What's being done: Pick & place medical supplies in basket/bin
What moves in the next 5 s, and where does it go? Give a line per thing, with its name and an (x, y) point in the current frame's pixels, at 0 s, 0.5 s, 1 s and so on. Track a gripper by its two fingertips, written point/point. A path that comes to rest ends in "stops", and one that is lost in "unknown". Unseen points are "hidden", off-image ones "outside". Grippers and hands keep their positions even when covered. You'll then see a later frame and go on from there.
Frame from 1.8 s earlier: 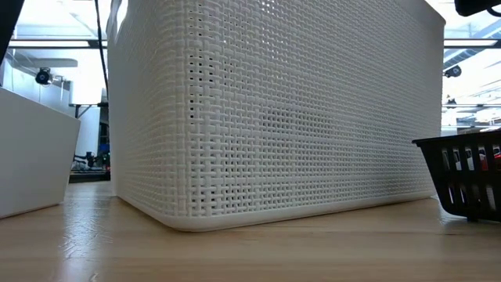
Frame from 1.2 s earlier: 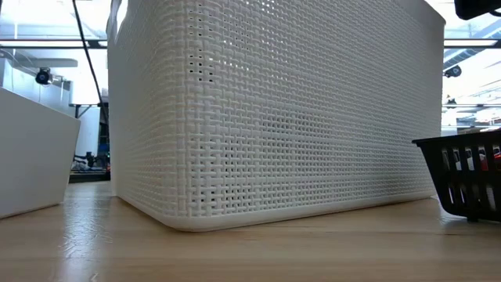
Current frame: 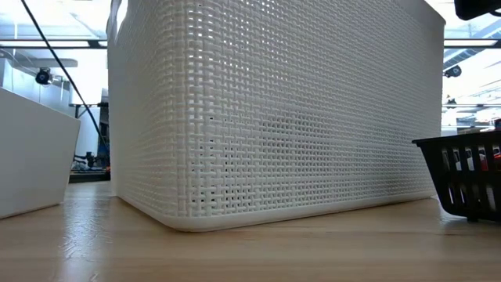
left gripper: outside outside outside outside outside outside outside (149, 49)/(144, 56) (149, 70)/(144, 77) (149, 85)/(144, 91) (149, 86)/(144, 92)

